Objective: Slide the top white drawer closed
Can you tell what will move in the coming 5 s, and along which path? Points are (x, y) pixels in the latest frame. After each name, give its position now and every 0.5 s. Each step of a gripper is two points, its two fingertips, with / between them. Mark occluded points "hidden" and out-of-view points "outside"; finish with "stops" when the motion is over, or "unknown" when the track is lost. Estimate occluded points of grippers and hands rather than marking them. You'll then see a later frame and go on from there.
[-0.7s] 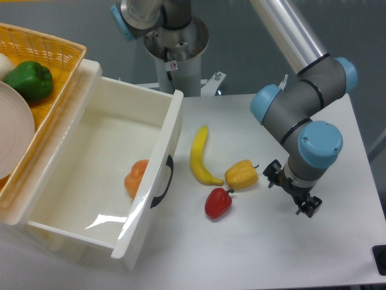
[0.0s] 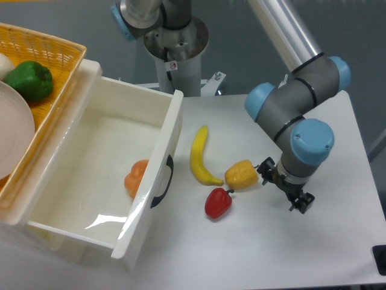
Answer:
top white drawer: (107, 166) (107, 166) (107, 166) (107, 166) (107, 166) (107, 166) (106, 166) (101, 164) (95, 163) (85, 161) (72, 158)
orange bread roll: (139, 178) (139, 178) (139, 178) (139, 178) (139, 178) (139, 178) (138, 178) (132, 176) (125, 174) (114, 172) (104, 170)
gripper: (291, 206)/(266, 183) (281, 203)/(252, 185) (250, 211)/(220, 199) (215, 207)/(204, 202) (186, 191)/(182, 189) (183, 185)/(183, 185) (175, 182)/(175, 182) (168, 181)/(168, 181) (161, 178)/(161, 178) (147, 175)/(147, 175) (132, 172)/(132, 172)

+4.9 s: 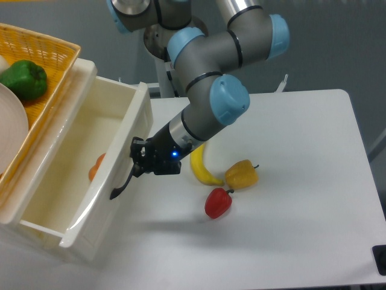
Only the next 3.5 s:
top white drawer: (75, 159) (63, 156) (50, 153) (42, 151) stops
gripper: (135, 174)/(135, 174) (120, 171)/(120, 171) (102, 168)/(102, 168) (91, 166)/(91, 166) (89, 166)/(89, 166) (139, 188)/(118, 177) (212, 195)/(177, 180) (267, 196)/(235, 175)

